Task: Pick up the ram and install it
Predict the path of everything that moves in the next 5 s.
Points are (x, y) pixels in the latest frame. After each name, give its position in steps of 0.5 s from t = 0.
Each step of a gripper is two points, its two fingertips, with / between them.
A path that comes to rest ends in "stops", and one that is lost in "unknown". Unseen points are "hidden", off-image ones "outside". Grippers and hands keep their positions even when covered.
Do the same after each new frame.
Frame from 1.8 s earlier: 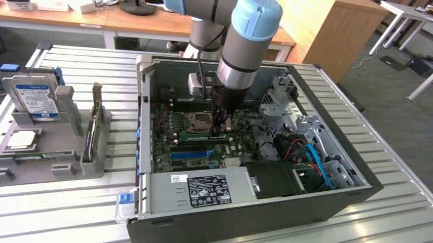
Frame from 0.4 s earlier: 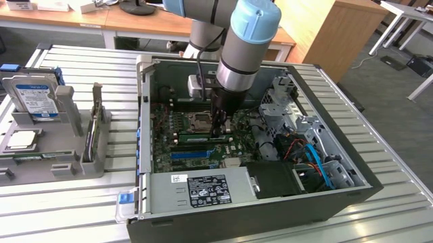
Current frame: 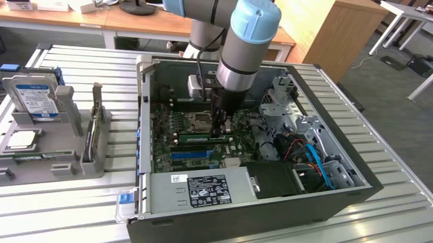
black robot gripper: (214, 138)/(214, 136) (214, 140)/(214, 134) (215, 139)/(215, 133) (215, 138)/(215, 131) (216, 136)/(216, 129) (216, 134)/(216, 127) (217, 133)/(217, 126) (218, 131)/(218, 124) stops

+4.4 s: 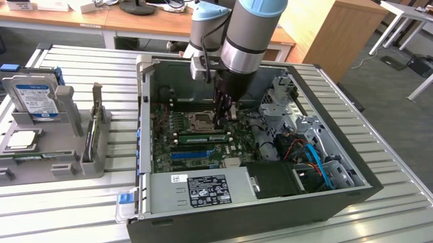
black robot gripper: (218, 130)/(218, 123) (218, 129)/(218, 124) (218, 128)/(218, 124) (218, 128)/(218, 125) (220, 127)/(220, 125) (222, 127)/(222, 124) (224, 127)/(224, 124) (227, 127)/(227, 124) stops

